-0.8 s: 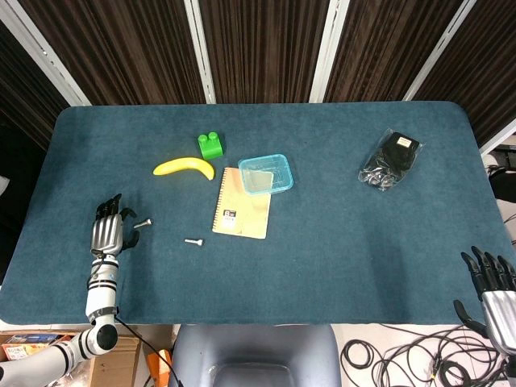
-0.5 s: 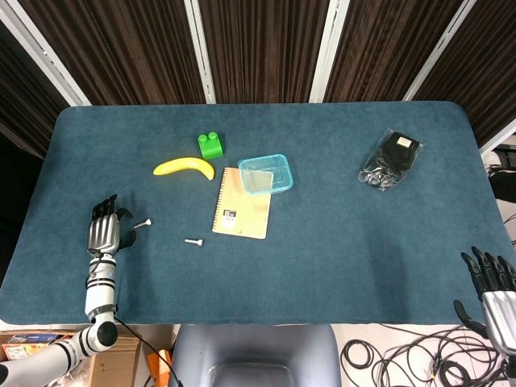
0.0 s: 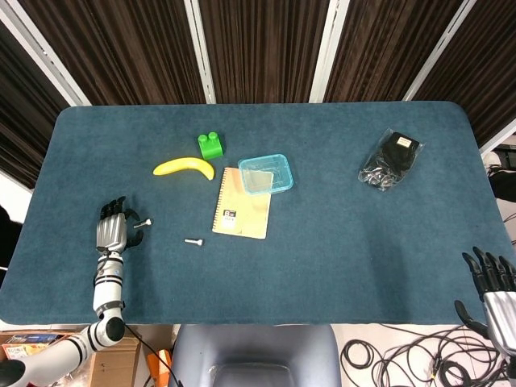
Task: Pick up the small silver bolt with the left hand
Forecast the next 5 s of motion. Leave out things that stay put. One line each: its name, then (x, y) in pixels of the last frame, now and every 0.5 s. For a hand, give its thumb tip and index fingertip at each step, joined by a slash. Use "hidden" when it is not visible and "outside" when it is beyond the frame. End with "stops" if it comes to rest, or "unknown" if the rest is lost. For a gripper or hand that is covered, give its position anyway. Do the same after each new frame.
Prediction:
left robot hand: (141, 231)/(139, 220) (140, 229)/(139, 223) (143, 226)/(143, 220) (148, 222)/(147, 215) (149, 223)/(148, 214) (169, 237)/(170, 225) (185, 247)/(187, 231) (187, 246)/(189, 236) stops

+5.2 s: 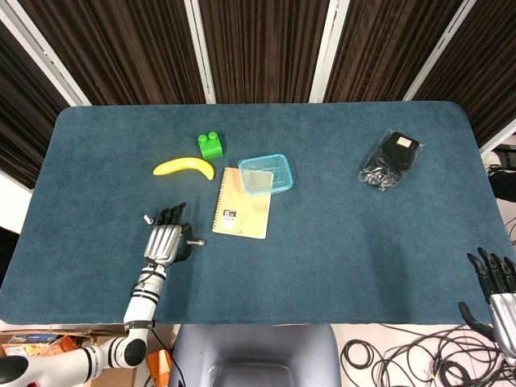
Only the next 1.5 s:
left robot hand: (190, 244)/(191, 239) (195, 244)/(197, 238) (199, 243)/(201, 232) (180, 247)/(184, 220)

